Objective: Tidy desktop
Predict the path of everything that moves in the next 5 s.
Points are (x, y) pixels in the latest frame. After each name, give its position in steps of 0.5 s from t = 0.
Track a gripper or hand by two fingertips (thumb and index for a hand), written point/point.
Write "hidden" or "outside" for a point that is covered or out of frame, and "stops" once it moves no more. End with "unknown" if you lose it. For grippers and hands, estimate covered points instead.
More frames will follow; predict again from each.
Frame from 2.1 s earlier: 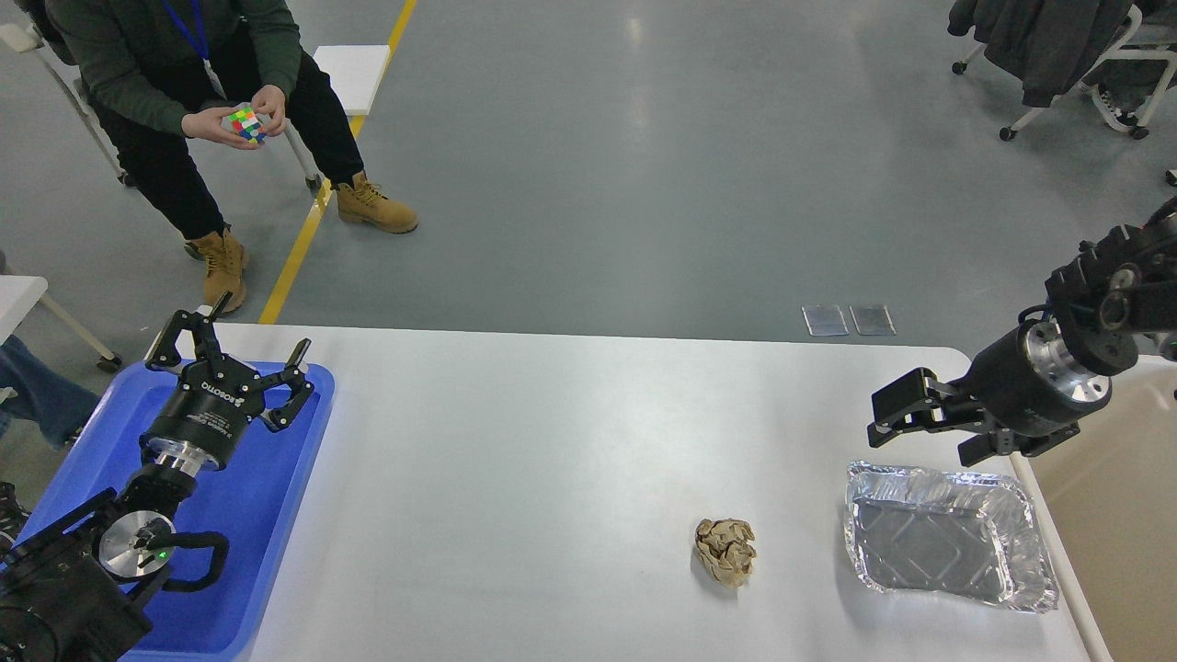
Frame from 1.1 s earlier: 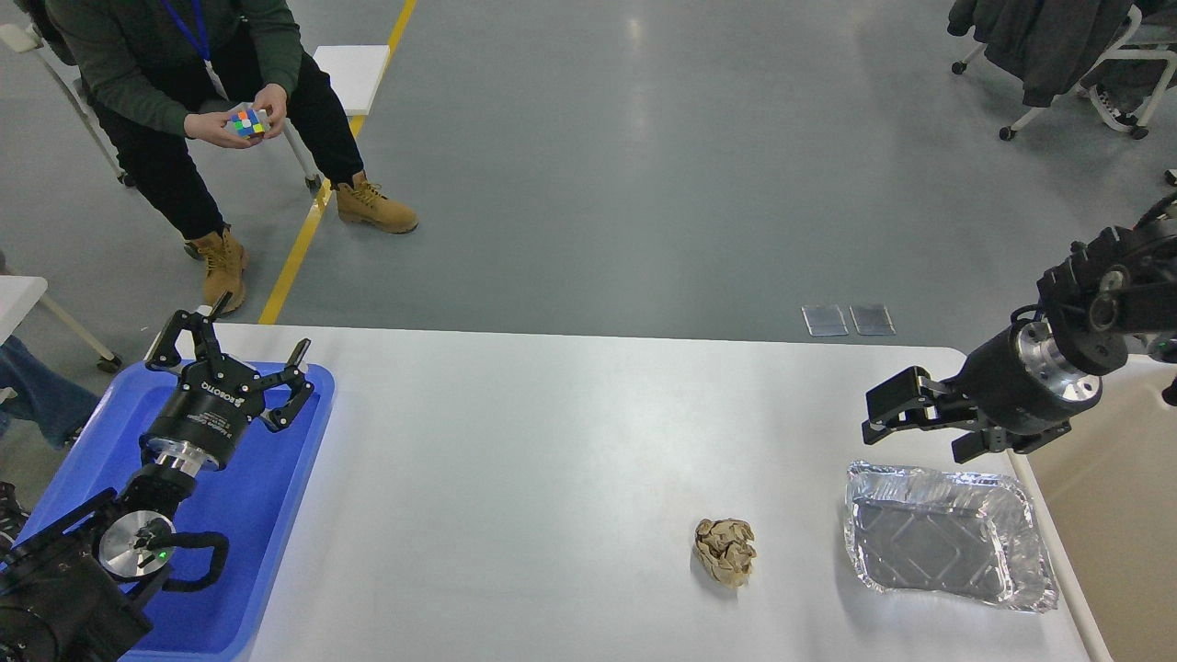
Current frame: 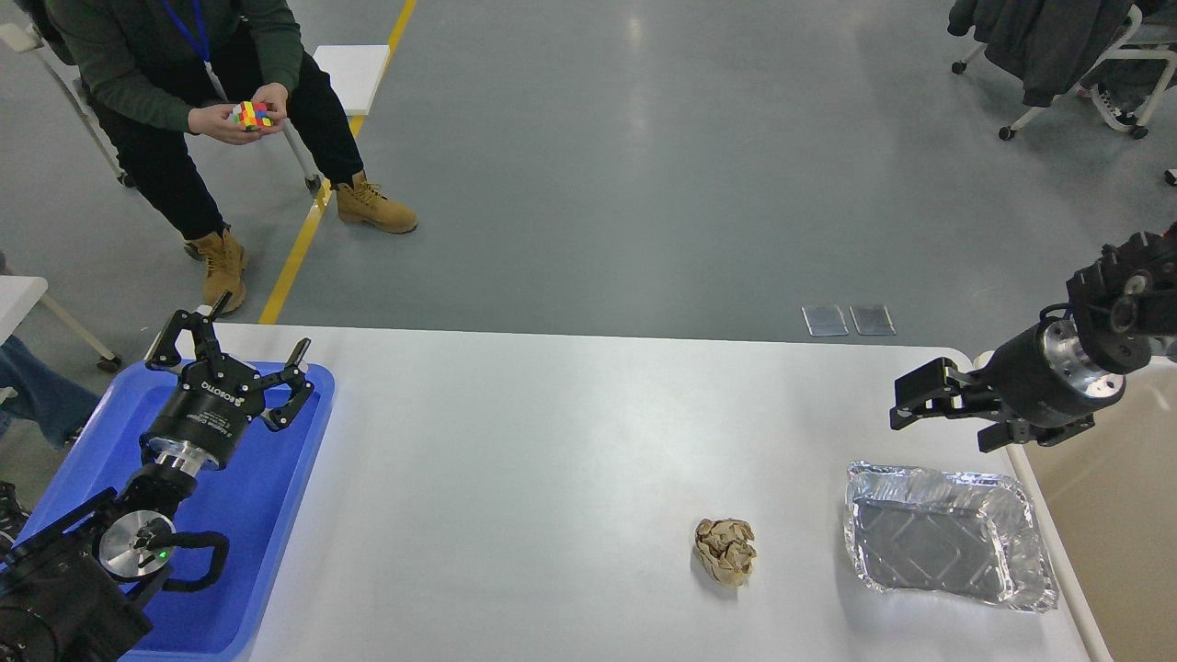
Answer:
aluminum foil tray: (947, 535) (947, 535) (947, 535) (947, 535) (947, 535) (947, 535) (948, 535) (953, 537) (967, 536) (966, 510) (971, 478)
robot's right gripper: (881, 399)/(957, 422) (935, 383)/(1010, 412) (1018, 438)/(1103, 449) (1000, 493)/(1079, 500) (1006, 515)/(1084, 526) (997, 531)/(1072, 541) (990, 548)/(1041, 552) (1014, 564)/(1014, 564) (1019, 565)/(1019, 565) (1022, 536)/(1022, 536) (1025, 509)/(1025, 509)

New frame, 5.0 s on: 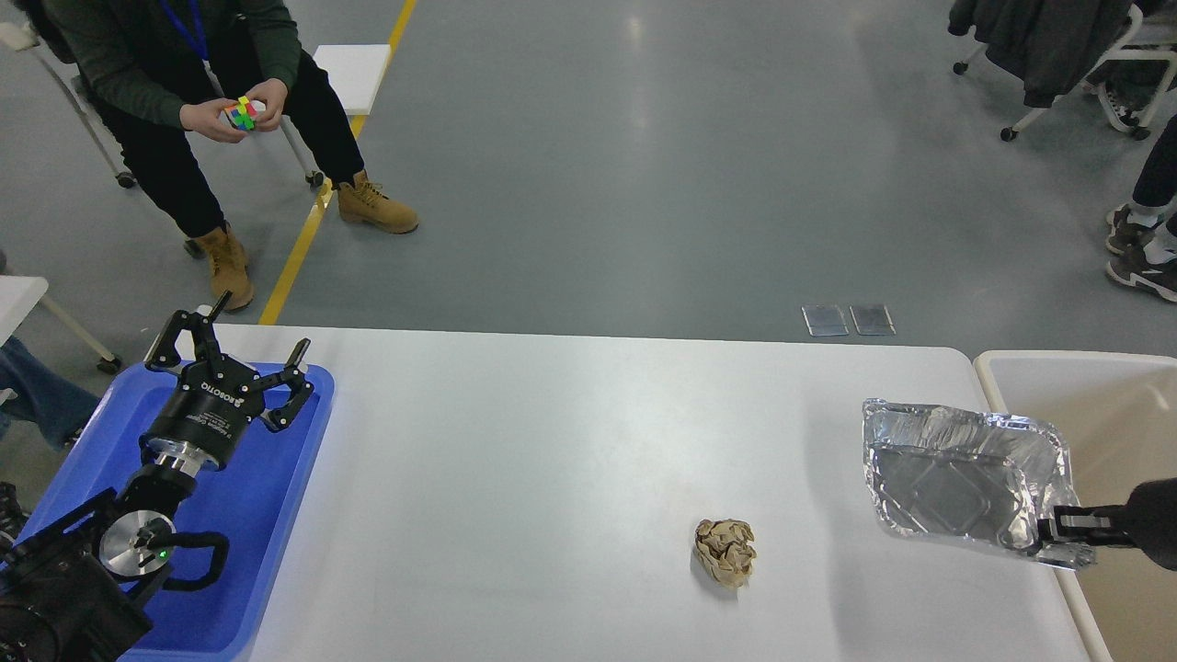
aluminum foil tray: (971, 478) (998, 423) (1009, 381) (1077, 370) (1160, 393) (1166, 423) (1148, 467) hidden hidden hidden hidden
wheeled chair with dark jacket: (1052, 37) (1048, 40) (1036, 48) (1025, 61) (1033, 73) (1043, 80) (1045, 83) (1045, 83) (1044, 81) (1043, 79) (1042, 66)
hand on the left: (237, 103)/(243, 132) (235, 108)/(257, 131) (239, 114)/(261, 136) (236, 113)/(250, 136) (211, 115)/(230, 138) (221, 107)/(240, 140) (234, 99)/(249, 129) (242, 106)/(261, 130) (247, 108)/(265, 134) (252, 110)/(266, 138) (227, 109)/(250, 141)
robot's right gripper: (1025, 509)/(1025, 509) (1055, 452)/(1055, 452) (1066, 415)/(1066, 415) (1132, 420)/(1132, 420) outside outside outside outside outside (1081, 189)/(1135, 241) (908, 199)/(973, 230)

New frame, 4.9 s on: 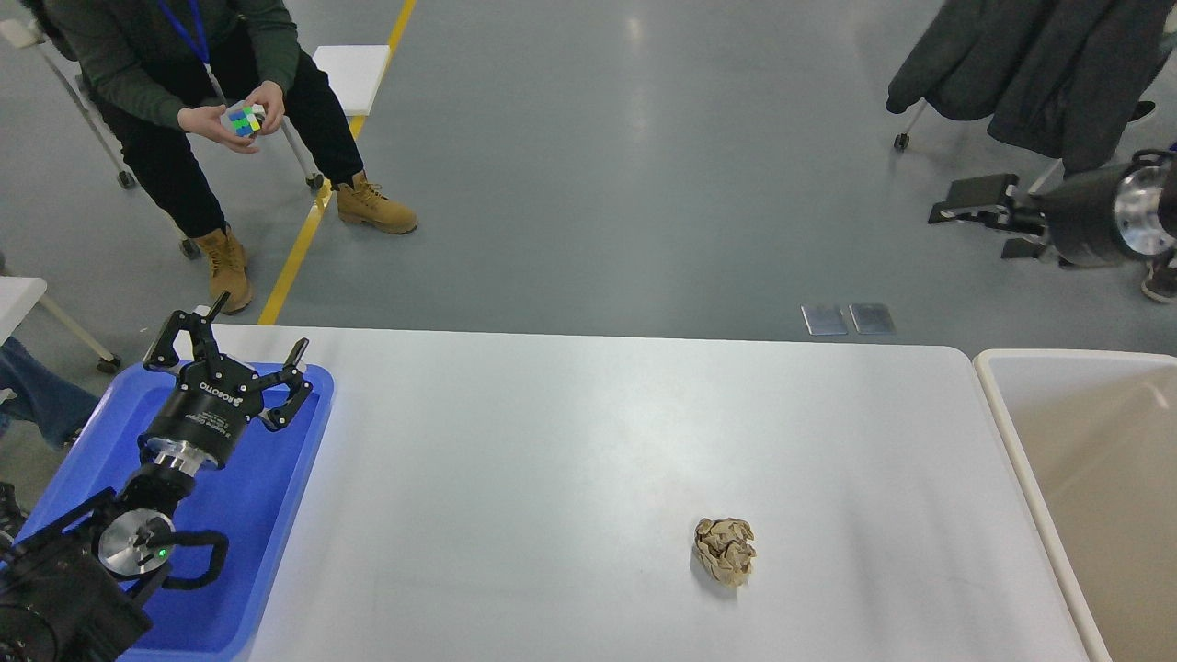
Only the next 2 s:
wheeled chair with dark jacket: (1041, 68) (1051, 55) (1067, 44) (1066, 41) (1057, 46)
robot's right gripper: (929, 195)/(992, 228) (835, 259)/(907, 277) (822, 321)/(904, 326) (811, 333)/(896, 336) (847, 356)/(938, 359)

